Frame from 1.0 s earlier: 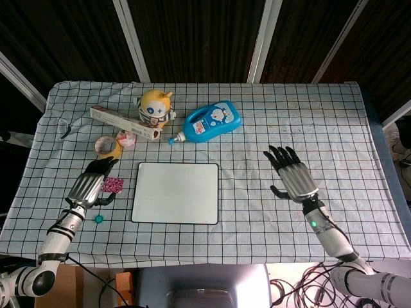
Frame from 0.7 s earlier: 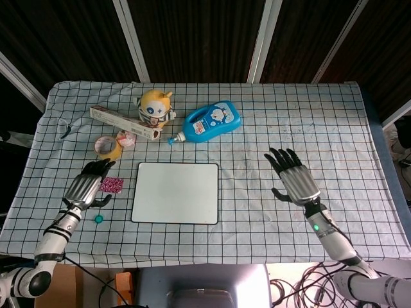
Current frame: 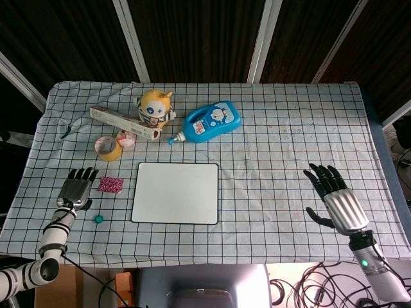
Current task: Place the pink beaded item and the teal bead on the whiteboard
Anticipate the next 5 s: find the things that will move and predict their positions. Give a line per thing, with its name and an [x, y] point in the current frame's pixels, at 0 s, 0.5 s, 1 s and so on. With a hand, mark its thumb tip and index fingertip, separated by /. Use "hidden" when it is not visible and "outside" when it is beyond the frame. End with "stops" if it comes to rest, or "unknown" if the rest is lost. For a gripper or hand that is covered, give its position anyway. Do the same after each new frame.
pink patterned card: [111, 185] [111, 185] [112, 185] [115, 185] [123, 184] [155, 194] [167, 195] stops
left robot hand: [91, 200]/[98, 170] [99, 199]/[105, 173] [107, 195]/[114, 176] [111, 192]/[117, 176] [119, 189]/[122, 178] [151, 199]/[156, 186] [162, 206]/[173, 180] [119, 214]/[127, 196] [101, 221]/[106, 206] [93, 225]/[98, 209] [94, 225]/[98, 212]
right robot hand: [307, 208]/[304, 171] [309, 210]/[304, 173] [312, 210]/[307, 174] [314, 210]/[310, 173] [315, 210]/[310, 174] [316, 210]/[312, 173] [318, 210]/[315, 173] [316, 212]/[312, 175] [313, 213]/[308, 177] stops

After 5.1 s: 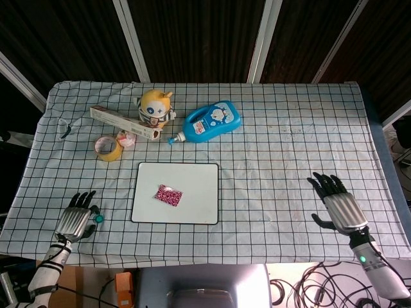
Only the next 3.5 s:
teal bead: [99, 219] [100, 221] [100, 219] [118, 208] [148, 198] [167, 197] stops
left robot hand: [94, 225]/[98, 213] [96, 225]/[98, 216] [97, 223]/[98, 215] [115, 212]/[116, 203] [144, 201]/[146, 193] [162, 200]/[165, 191] [150, 201]/[154, 184] [113, 202]/[120, 169]
right robot hand: [312, 214]/[307, 178] [313, 214]/[308, 178] [313, 214]/[308, 178] [313, 213]/[309, 177] [317, 212]/[313, 175] [322, 210]/[319, 172] [325, 210]/[324, 172] [330, 211]/[329, 174]

